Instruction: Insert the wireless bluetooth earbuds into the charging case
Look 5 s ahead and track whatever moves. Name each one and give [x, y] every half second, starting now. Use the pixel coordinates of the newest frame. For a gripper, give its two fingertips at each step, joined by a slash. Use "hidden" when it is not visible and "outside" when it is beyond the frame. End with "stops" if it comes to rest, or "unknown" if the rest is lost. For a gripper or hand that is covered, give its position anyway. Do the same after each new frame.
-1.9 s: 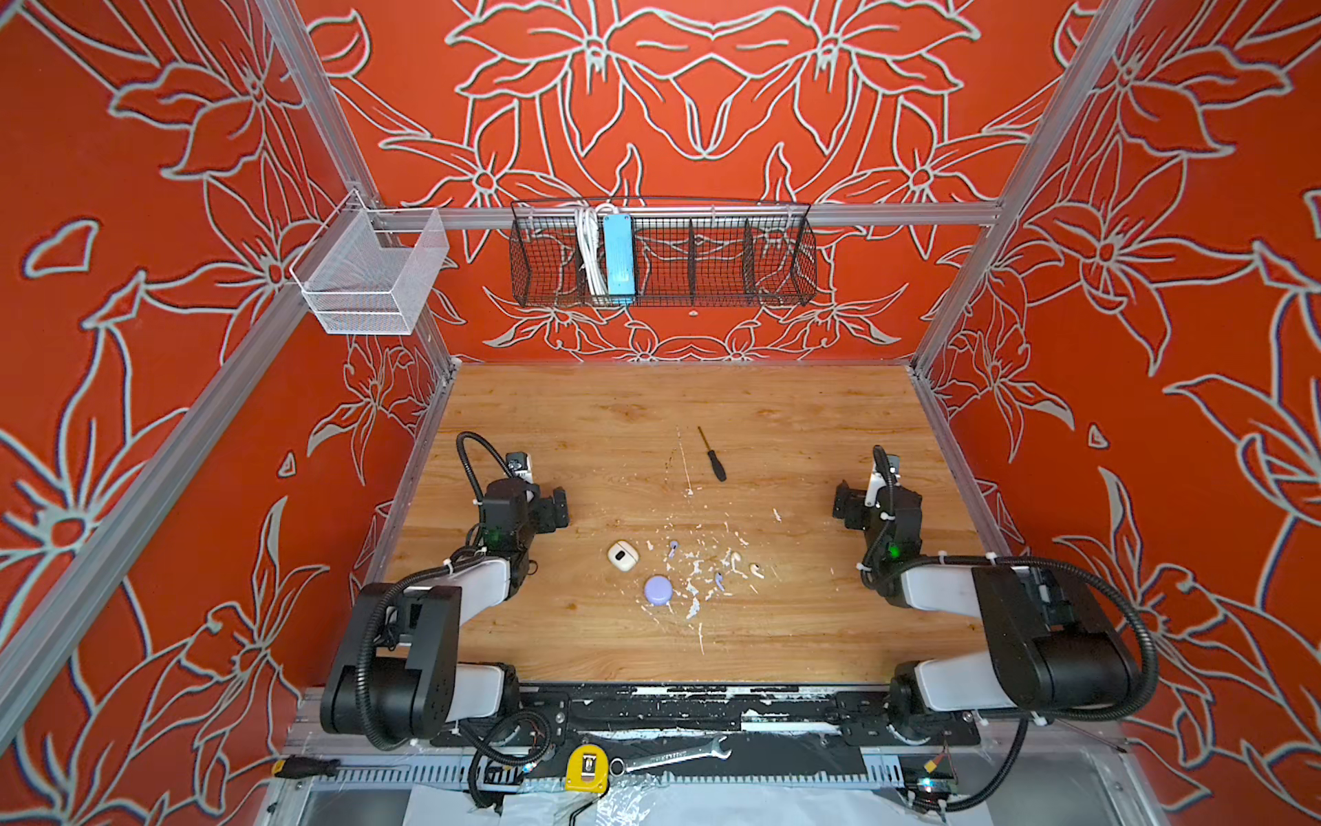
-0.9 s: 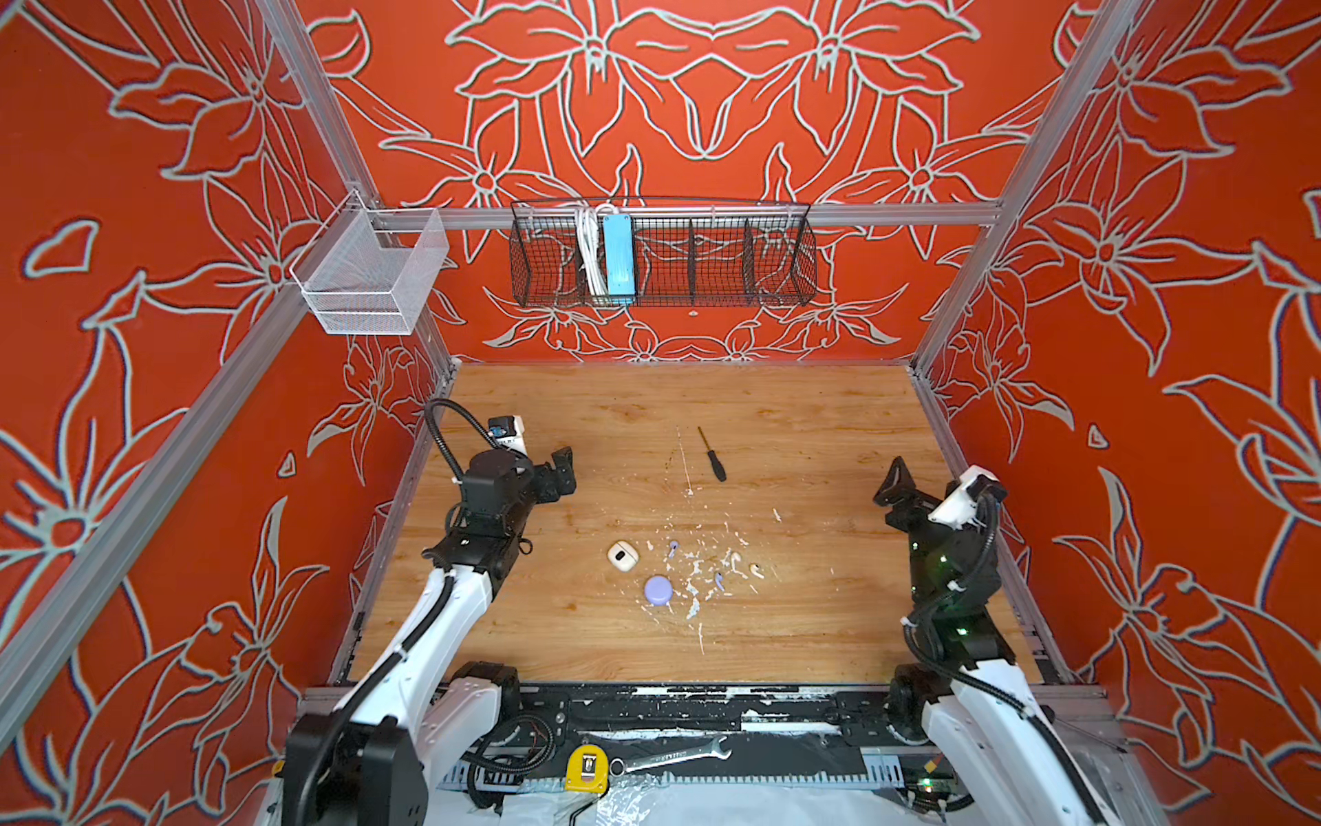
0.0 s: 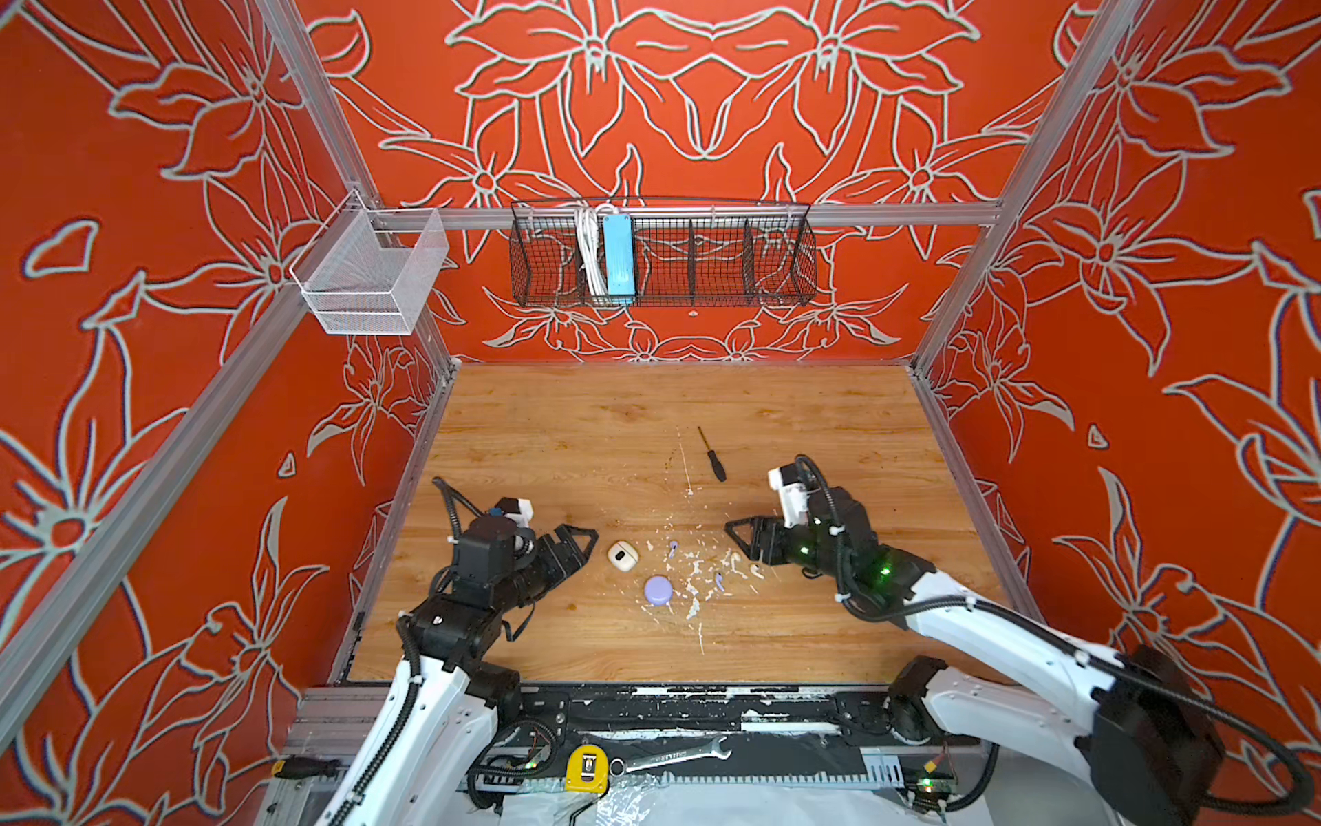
left gripper: [584, 558]/[597, 535] [618, 587]/[628, 567] [639, 605]/[648, 586] [642, 605]/[650, 586] [642, 605]/[650, 586] [653, 603]/[660, 583] stops
right gripper: [747, 555]/[724, 527] [711, 574]/[696, 551] [687, 588]/[677, 568] [681, 596]/[672, 574] [674, 604]/[668, 580] stops

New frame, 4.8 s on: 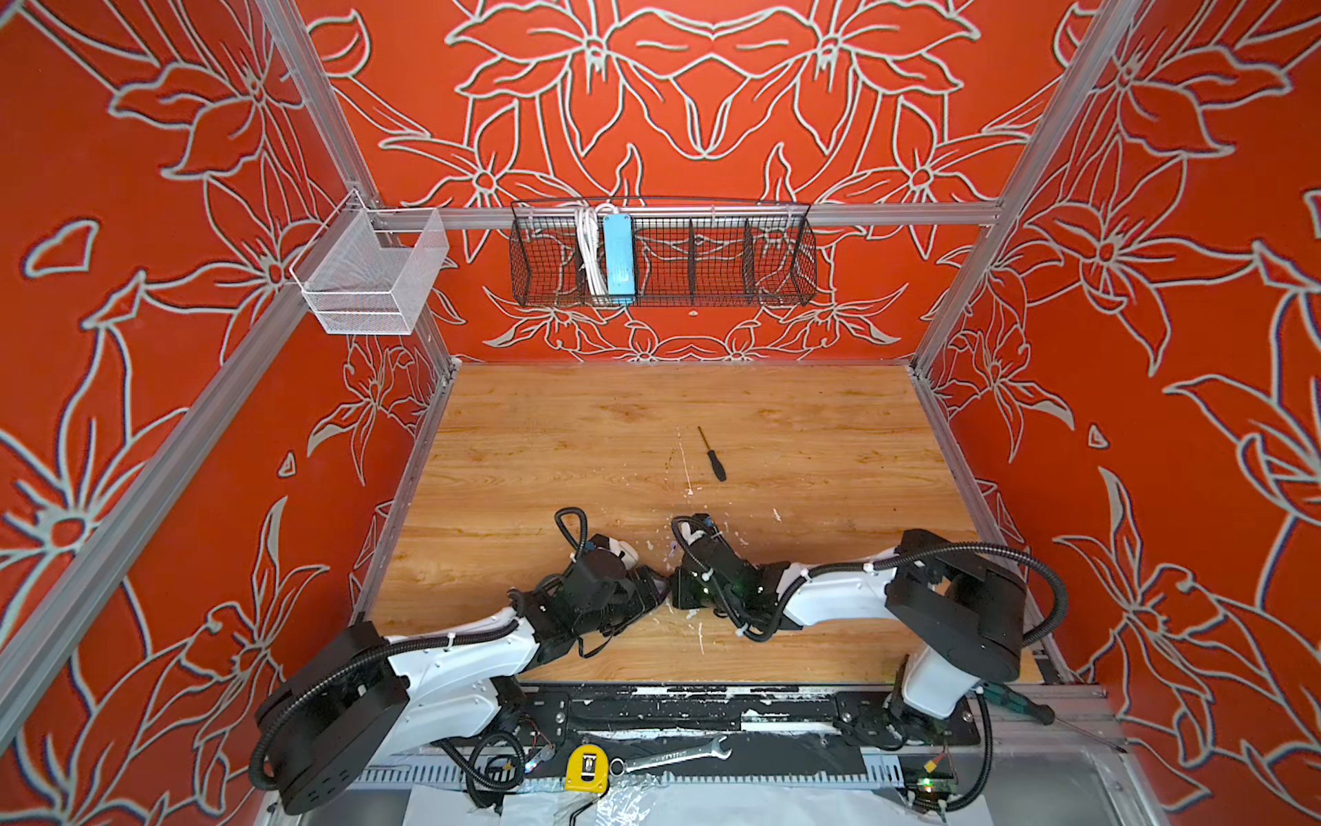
purple charging case: [656, 589] hidden [652, 584] [652, 584] [648, 589] [646, 611] stops
left gripper: [660, 601]/[667, 578] [660, 601]/[667, 578] [658, 599]/[667, 578] [640, 603]/[648, 582] [630, 611]/[640, 591] [625, 615]/[638, 593] [637, 616]/[649, 594] stops
right gripper: [673, 605]/[669, 578] [671, 607]/[667, 578] [683, 607]/[673, 578] [679, 578]/[660, 555] [654, 584]/[638, 566] [660, 611]/[642, 591] [671, 623]/[651, 594] [677, 631]/[656, 599] [675, 643]/[656, 610] stops

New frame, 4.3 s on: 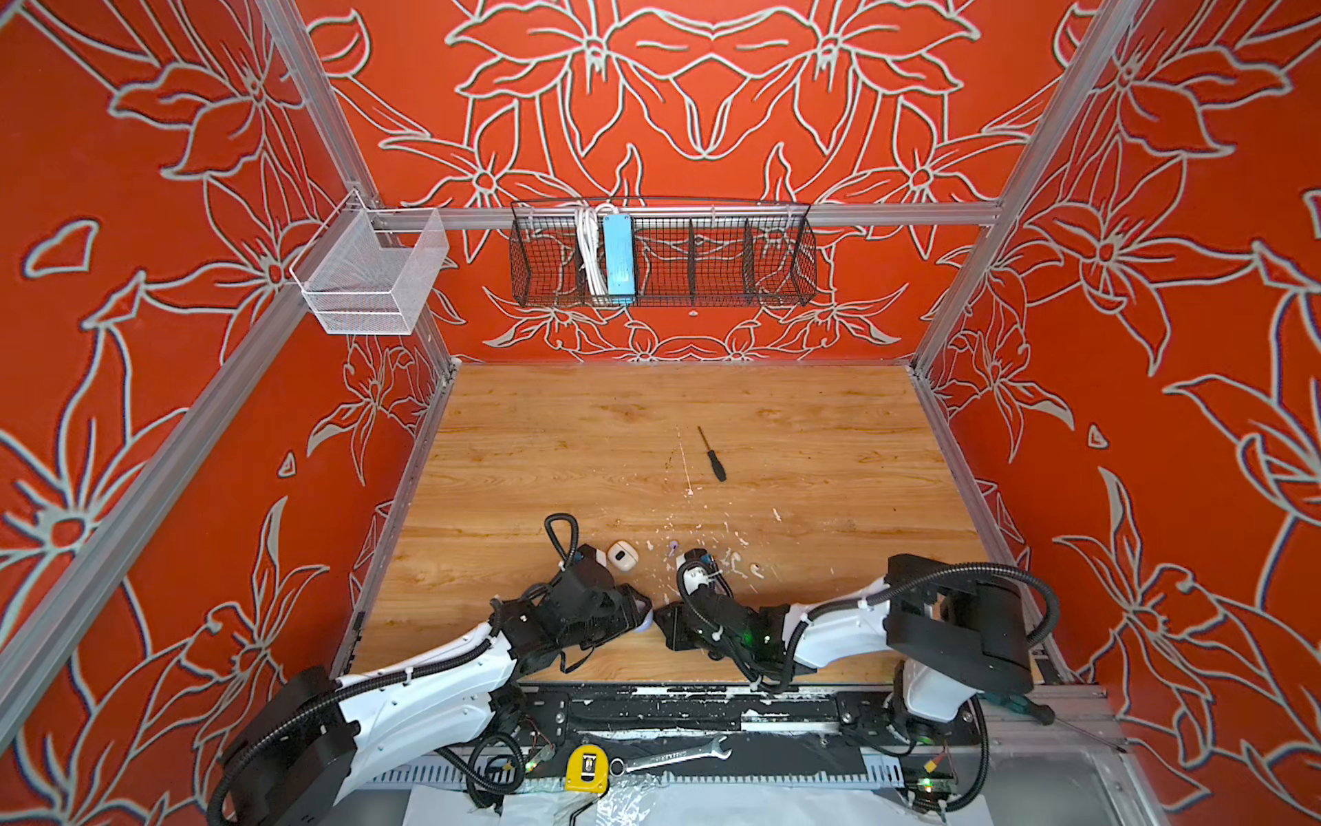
purple charging case: [640, 617] [638, 617] [636, 616] [636, 615] [638, 615] [638, 615] [638, 615] [638, 615] [638, 613] [638, 610] [686, 528]
left gripper: [640, 624]/[650, 601] [636, 625]/[648, 603] [633, 627]/[645, 604] [632, 628]/[642, 605] [631, 628]/[641, 607] [630, 628]/[640, 607] [630, 628]/[638, 607] [630, 628]/[639, 607] [632, 626]/[643, 605] [635, 624]/[647, 602] [679, 546]/[691, 527]
right gripper: [669, 646]/[652, 613] [668, 646]/[650, 612] [667, 646]/[647, 610] [663, 646]/[642, 609] [666, 644]/[646, 607] [663, 642]/[644, 605] [663, 640]/[644, 603] [663, 640]/[644, 603] [669, 642]/[650, 604] [681, 644]/[661, 605] [743, 578]/[719, 526]

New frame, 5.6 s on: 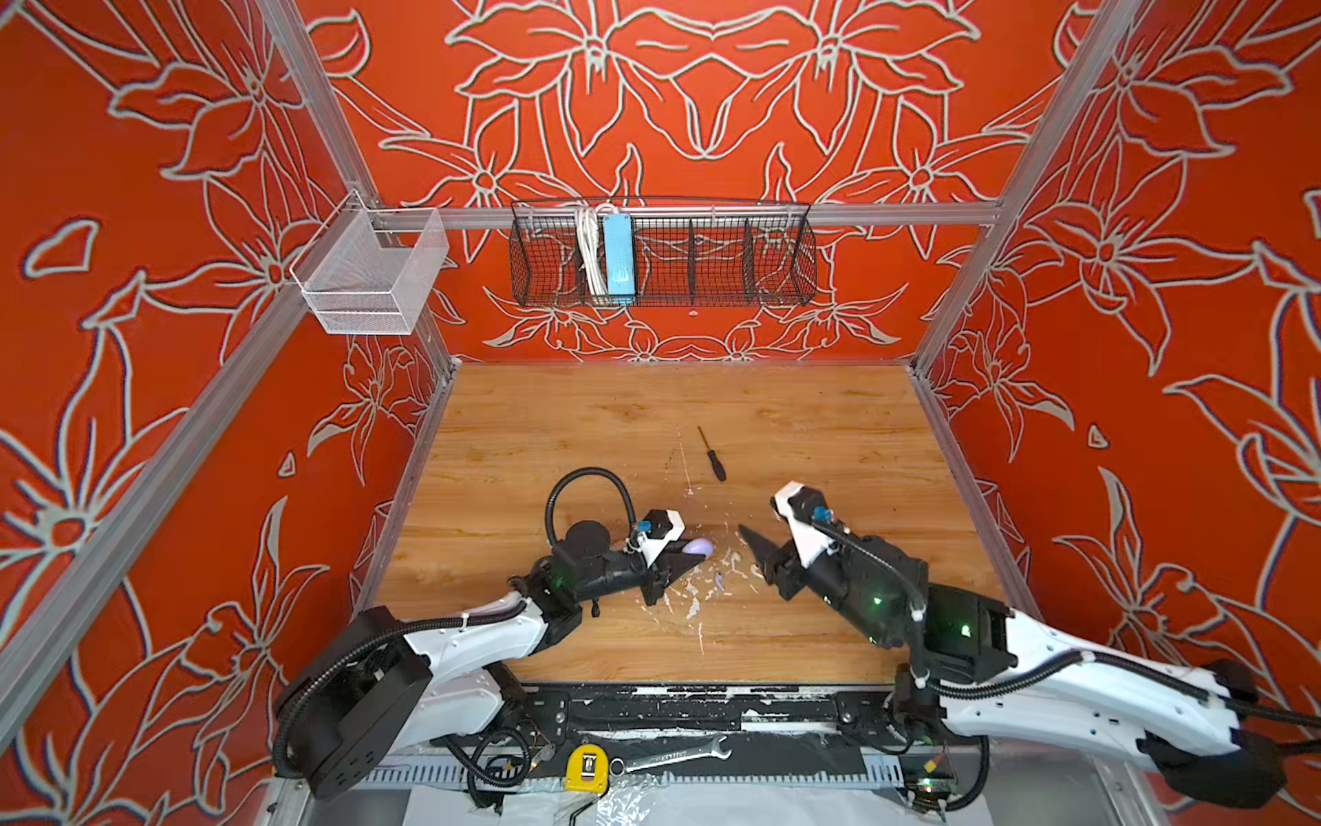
purple charging case: [698, 549] [697, 564] [696, 581] [696, 584] [696, 583] [698, 585] [695, 581] [683, 566] [689, 572] stops
left gripper: [696, 562]/[696, 543] [696, 575]/[696, 555] [692, 593]/[696, 571] [691, 597]/[696, 574] [693, 595]/[696, 572] [697, 597]/[697, 574] [696, 593]/[694, 570] [685, 578]/[683, 555] [691, 584]/[689, 560] stops
right gripper: [766, 572]/[739, 527] [719, 571]/[744, 531] [703, 592]/[719, 548] [701, 592]/[717, 546] [702, 587]/[720, 542] [706, 578]/[726, 534] [710, 572]/[728, 530] [710, 572]/[720, 535] [700, 584]/[708, 553] stops

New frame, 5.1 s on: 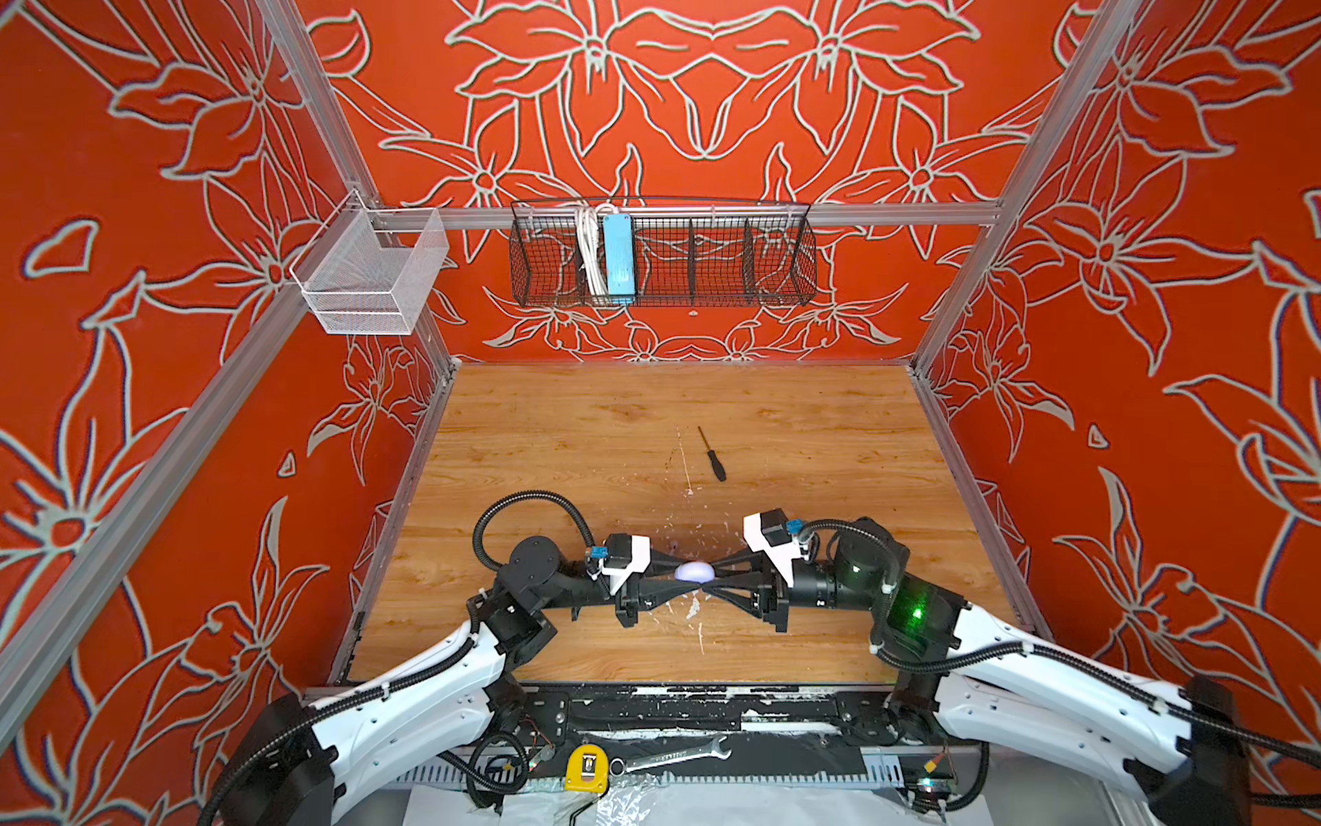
purple charging case: [694, 572] [696, 570] [696, 570] [706, 572] [707, 574] [707, 575] [689, 554] [649, 507] [628, 494] [598, 489] [594, 489]
left gripper: [696, 586]/[694, 562] [700, 586]/[694, 560] [700, 584]/[694, 560] [710, 586]/[704, 562] [710, 590]/[704, 566] [710, 593]/[704, 570] [694, 572]/[684, 553] [658, 523]/[641, 513] [641, 508]/[622, 501] [612, 499]/[592, 498] [609, 498]/[588, 498]
right gripper: [702, 586]/[712, 562] [706, 584]/[716, 562] [706, 584]/[716, 562] [708, 582]/[714, 551] [710, 570]/[721, 539] [711, 558]/[728, 526] [718, 549]/[727, 516] [725, 546]/[713, 516] [703, 560]/[693, 532] [668, 567]/[657, 539] [667, 564]/[658, 539]

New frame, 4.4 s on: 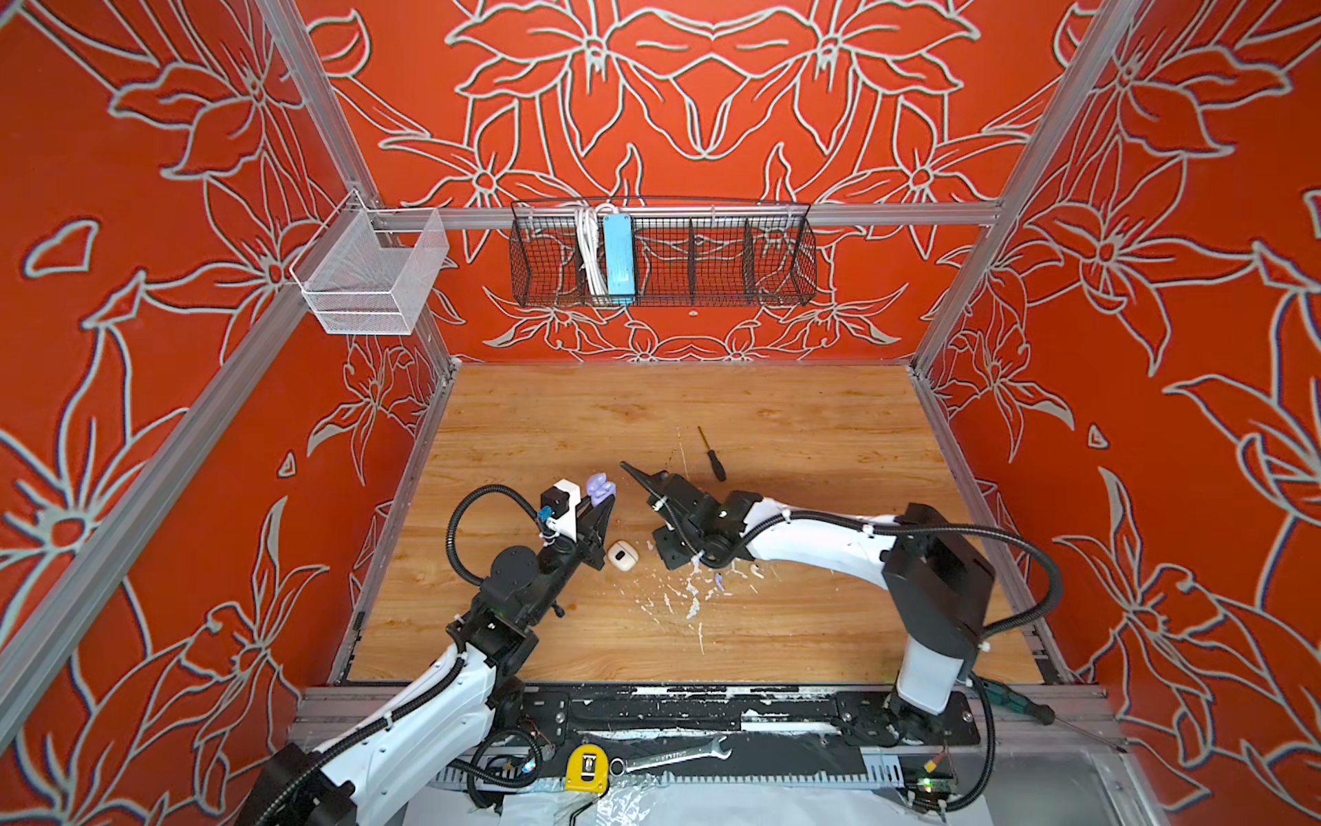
purple charging case: [599, 489] [595, 489] [592, 489] [592, 489] [592, 489] [592, 489] [592, 489] [607, 496] [632, 509] [642, 528] [641, 535]
left gripper: [613, 500]/[592, 498] [610, 499]/[589, 498] [607, 498]/[586, 498] [607, 498]/[586, 498] [607, 498]/[586, 498] [607, 498]/[586, 498] [607, 498]/[586, 498] [619, 506]/[600, 503] [642, 523]/[624, 515] [651, 544]/[634, 532] [647, 554]/[632, 538]
right gripper: [669, 568]/[656, 539] [668, 564]/[658, 539] [667, 562]/[660, 539] [671, 566]/[665, 541] [671, 566]/[665, 543] [665, 566]/[660, 546] [665, 566]/[660, 548] [676, 571]/[672, 554] [691, 569]/[686, 555] [659, 531]/[663, 523] [643, 533]/[649, 524]

